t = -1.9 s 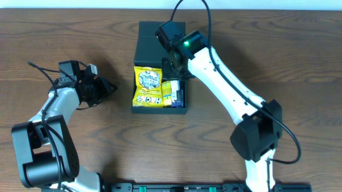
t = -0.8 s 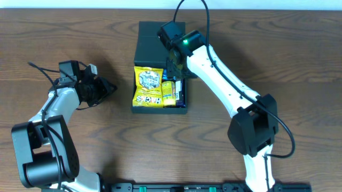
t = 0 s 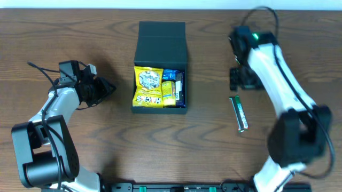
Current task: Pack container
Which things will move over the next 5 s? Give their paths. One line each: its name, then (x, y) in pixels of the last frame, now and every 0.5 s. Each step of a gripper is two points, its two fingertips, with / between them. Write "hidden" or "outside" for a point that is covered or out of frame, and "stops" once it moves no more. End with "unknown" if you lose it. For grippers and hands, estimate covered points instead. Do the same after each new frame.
thin green snack bar: (239, 114) (239, 114) (239, 114) (238, 113) (236, 113) (222, 78) (183, 80) (172, 89) (174, 88) stops
left gripper: (115, 89)/(115, 87) (115, 89)/(115, 86) (115, 89)/(115, 86) (115, 89)/(115, 86) (115, 89)/(115, 86) (115, 89)/(115, 86) (115, 89)/(115, 87) (118, 86)/(118, 84) (124, 81)/(124, 78) (128, 81)/(128, 79) (128, 81)/(128, 79)
right gripper: (235, 87)/(244, 86) (232, 109)/(243, 108) (232, 109)/(243, 108) (232, 109)/(241, 108) (232, 109)/(239, 109) (218, 75)/(226, 74) (180, 78)/(187, 77) (168, 85)/(175, 85) (171, 84)/(178, 84) (173, 83)/(180, 82) (169, 82)/(181, 82)

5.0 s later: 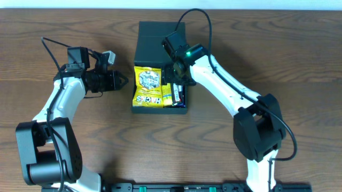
dark green box with hinged lid: (160, 68) (160, 68) (160, 68) (160, 68) (160, 68) (161, 67) (162, 65) (164, 55) (164, 56) (163, 58) (162, 70)
left gripper: (128, 81)/(128, 79) (122, 66)/(122, 64) (116, 54)/(116, 51) (125, 45)/(125, 43) (130, 47)/(130, 44) (133, 45)/(133, 43) (135, 41)/(135, 39) (137, 35)/(137, 33) (136, 29)/(136, 26) (134, 29)/(134, 26) (133, 40)/(133, 38)
right gripper: (169, 82)/(181, 82) (194, 58)/(204, 58) (205, 47)/(211, 49) (197, 56)/(200, 58) (189, 54)/(189, 56) (188, 50)/(188, 51) (189, 46)/(189, 45) (191, 38)/(191, 36) (194, 32)/(194, 30) (196, 34)/(196, 31) (194, 49)/(193, 47)

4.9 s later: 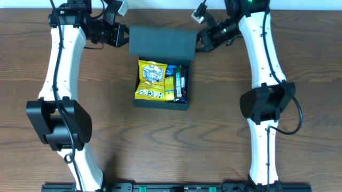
dark green box with hinged lid: (162, 66) (162, 83) stops
left gripper: (133, 38)/(133, 36) (134, 45)/(134, 43) (123, 45)/(123, 43) (120, 72)/(120, 70) (128, 117)/(120, 110) (133, 126)/(109, 111) (128, 131)/(95, 118) (123, 131)/(85, 125) (122, 128)/(83, 126) stops
right gripper: (194, 48)/(193, 46) (192, 53)/(192, 51) (206, 47)/(206, 45) (225, 73)/(226, 70) (238, 136)/(253, 122) (234, 163)/(265, 137) stops

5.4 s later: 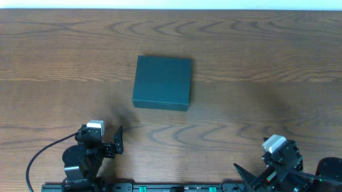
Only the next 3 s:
right gripper: (234, 163)/(264, 138) (227, 143)/(256, 119) (218, 141)/(244, 124) stops

